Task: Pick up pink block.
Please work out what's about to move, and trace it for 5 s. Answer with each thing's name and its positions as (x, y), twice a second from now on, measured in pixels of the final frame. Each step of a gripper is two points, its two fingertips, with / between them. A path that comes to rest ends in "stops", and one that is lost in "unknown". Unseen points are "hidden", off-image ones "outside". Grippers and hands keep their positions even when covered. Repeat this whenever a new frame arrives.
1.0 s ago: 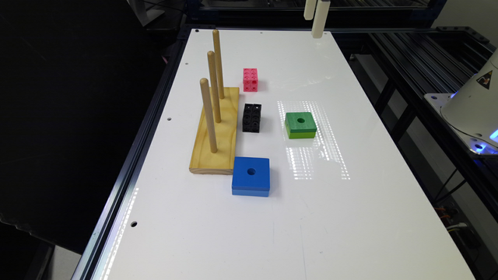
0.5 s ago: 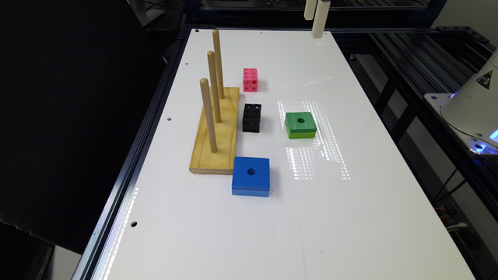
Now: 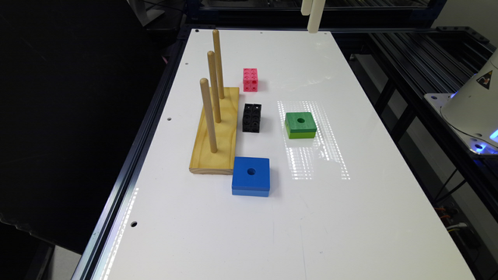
robot gripper: (313, 31)/(305, 14) (300, 30)/(293, 14) (287, 28)/(282, 12) (279, 23)/(276, 7) (277, 22)/(274, 6) (273, 33)/(271, 16) (268, 46)/(266, 29) (263, 60)/(262, 42) (259, 72)/(258, 53) (255, 82)/(255, 63) (251, 83)/(252, 64)

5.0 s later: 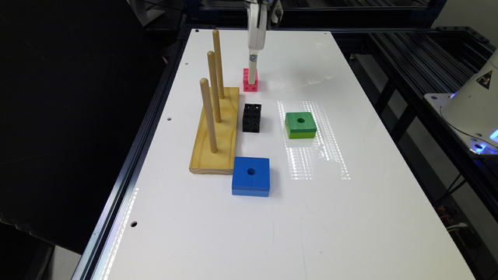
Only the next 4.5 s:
pink block: (251, 80) (250, 80) (250, 82) (249, 83) (249, 80) (250, 65) (251, 49) (252, 39) (253, 31) (254, 23)
robot gripper: (251, 83)/(252, 64) (251, 96)/(252, 76) (248, 98)/(250, 81) (249, 97)/(250, 83) (249, 94)/(250, 80) (250, 79)/(251, 65) (250, 63)/(251, 50) (251, 54)/(252, 41) (252, 46)/(252, 33) (252, 38)/(253, 26)

